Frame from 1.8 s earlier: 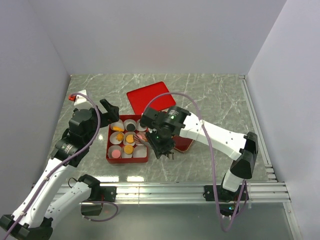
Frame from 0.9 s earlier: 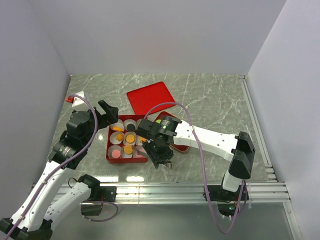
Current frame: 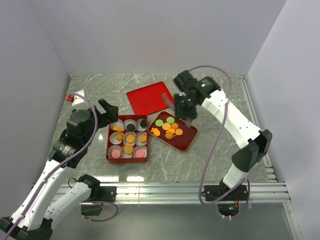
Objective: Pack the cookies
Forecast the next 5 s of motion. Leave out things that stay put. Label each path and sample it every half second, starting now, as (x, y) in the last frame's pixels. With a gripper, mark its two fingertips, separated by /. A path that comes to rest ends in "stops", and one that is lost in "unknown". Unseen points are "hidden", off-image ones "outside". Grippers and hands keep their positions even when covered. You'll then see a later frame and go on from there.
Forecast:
metal tongs: (178, 109) (203, 101) (211, 108) (211, 117) (210, 121) stops
red square lid: (151, 98) (151, 98) (151, 98) (151, 98) (151, 98) (151, 98) (151, 98) (152, 98) (152, 101) (151, 84) (152, 74)
robot's left gripper: (100, 112)/(117, 107) (98, 107)/(115, 102) (100, 103)/(119, 99) (103, 97)/(122, 95) (110, 87)/(129, 86) (116, 87)/(129, 84) (125, 102)/(136, 99) (128, 102)/(136, 101) (131, 101)/(131, 101) (130, 83)/(130, 83) (125, 61)/(125, 61)
robot's right gripper: (176, 121)/(185, 121) (202, 109)/(209, 111) (206, 119)/(213, 121) (204, 130)/(213, 133) (204, 131)/(215, 135) (207, 119)/(219, 124) (208, 122)/(220, 127) (208, 123)/(220, 127) (208, 124)/(220, 129) (204, 107)/(216, 112) (186, 69)/(194, 79)

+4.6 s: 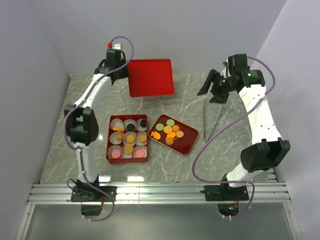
red square lid: (150, 78) (152, 72) (152, 74) (156, 81) (156, 87) (165, 91) (169, 97) (162, 102) (156, 106) (149, 108) (142, 104)
robot's left gripper: (129, 74)/(129, 74) (126, 61)/(126, 61) (124, 65)/(124, 65) (128, 68)/(128, 68) (132, 74)/(132, 74) (124, 78)/(133, 75) (112, 77)/(123, 67) (125, 90)/(134, 78) (130, 94)/(139, 80) (136, 97)/(143, 87) (138, 96)/(138, 95)
robot's right gripper: (198, 95)/(209, 101) (182, 67)/(190, 78) (168, 77)/(179, 85) (171, 81)/(183, 87) (169, 86)/(169, 86) (176, 90)/(176, 90) (180, 94)/(180, 94) (170, 100)/(170, 100) (159, 105)/(159, 105) (149, 110)/(149, 110) (141, 118)/(151, 108)

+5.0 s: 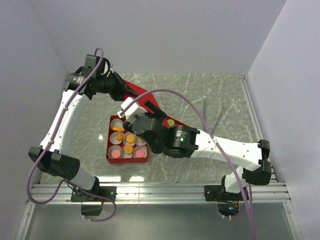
pink round cookie: (140, 153) (140, 153) (140, 153) (140, 153) (140, 153) (140, 153) (140, 153) (140, 153) (141, 149) (143, 140) (144, 138)
red square lid: (142, 104) (130, 95) (127, 95) (131, 99) (136, 98) (146, 94) (163, 94) (173, 97) (174, 99) (175, 100) (164, 98)
red cookie tin with paper cups: (128, 139) (128, 139) (128, 139) (128, 139) (128, 139) (128, 139) (128, 139) (128, 139) (128, 137) (127, 132) (128, 129)
robot's left gripper: (137, 96)/(138, 95) (119, 86)/(120, 85) (119, 83)/(120, 82) (122, 88)/(122, 87) (123, 88)/(123, 88) (123, 92)/(125, 86) (108, 114)/(117, 106) (105, 133)/(114, 129) (105, 137)/(111, 135) (109, 137)/(109, 137) (108, 130)/(113, 128)
robot's right gripper: (140, 118)/(152, 106) (145, 121)/(164, 106) (162, 76)/(173, 76) (149, 95)/(154, 100) (150, 97)/(151, 99) (152, 96)/(152, 97) (181, 89)/(182, 89) (184, 95)/(185, 96) (185, 97)/(186, 97) (186, 97)/(186, 98) (175, 94)/(176, 95)

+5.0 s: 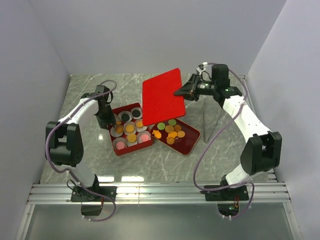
red square lid: (163, 97) (143, 105) (130, 120) (127, 122) (126, 123) (127, 126) (129, 126) (131, 125) stops
robot's left gripper: (108, 129)/(114, 127) (97, 117)/(105, 113) (106, 135)/(112, 129) (107, 133)/(113, 128) (108, 137)/(114, 132) (109, 136)/(115, 131) (110, 135)/(116, 130) (112, 134)/(119, 128) (114, 133)/(122, 128) (114, 133)/(122, 127) (113, 127)/(122, 122)
robot's right gripper: (174, 94)/(174, 95) (153, 101)/(153, 102) (139, 115)/(139, 116) (135, 116)/(135, 117) (134, 119)/(135, 119) (136, 121)/(140, 124) (147, 121)/(154, 124) (151, 118)/(154, 120) (141, 131)/(141, 131) (148, 133)/(148, 133) (149, 128)/(149, 128)

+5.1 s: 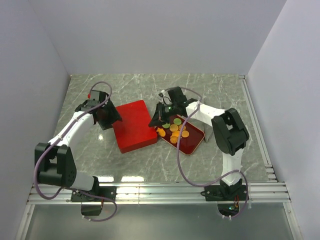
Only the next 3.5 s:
robot's left gripper: (112, 126)/(121, 120) (104, 117)/(114, 111) (94, 104)/(106, 98) (80, 108)/(97, 102) (85, 125)/(101, 119) (90, 118)/(105, 114) (90, 116)/(106, 113) (91, 115)/(107, 112)
robot's right gripper: (149, 126)/(149, 126) (148, 100)/(148, 100) (152, 96)/(161, 94) (164, 109)/(177, 104) (178, 125)/(193, 118) (187, 128)/(203, 123) (201, 123)/(217, 122) (208, 117)/(224, 118)

